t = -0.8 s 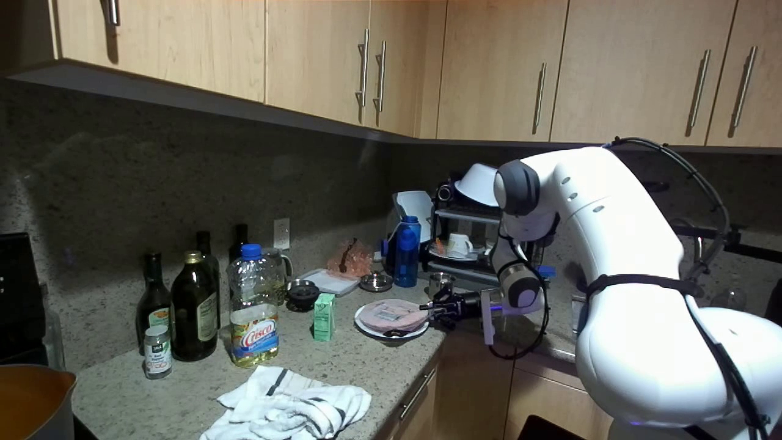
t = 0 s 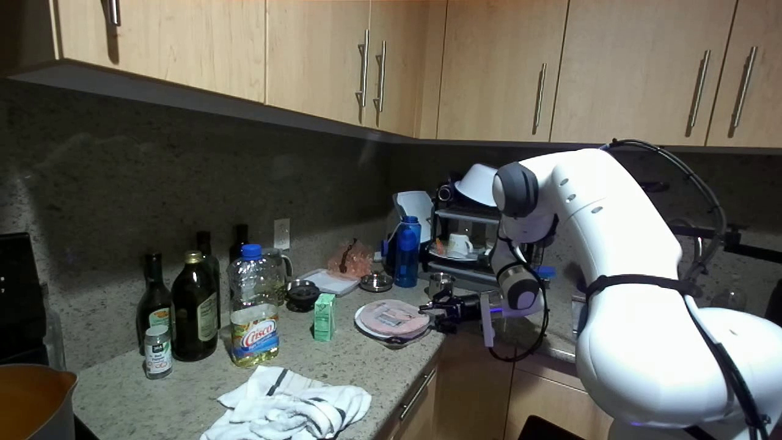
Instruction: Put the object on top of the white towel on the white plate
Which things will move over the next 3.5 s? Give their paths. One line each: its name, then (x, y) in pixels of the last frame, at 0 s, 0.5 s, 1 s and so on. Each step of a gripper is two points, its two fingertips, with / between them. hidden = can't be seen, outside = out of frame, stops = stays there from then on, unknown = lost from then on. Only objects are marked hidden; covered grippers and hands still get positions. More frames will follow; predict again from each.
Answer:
gripper: (423, 321)/(421, 310) (424, 322)/(421, 298) (432, 322)/(427, 294) (443, 316)/(437, 288) (441, 308)/(435, 281) (438, 311)/(429, 284) (444, 317)/(432, 290) (465, 298)/(452, 273)

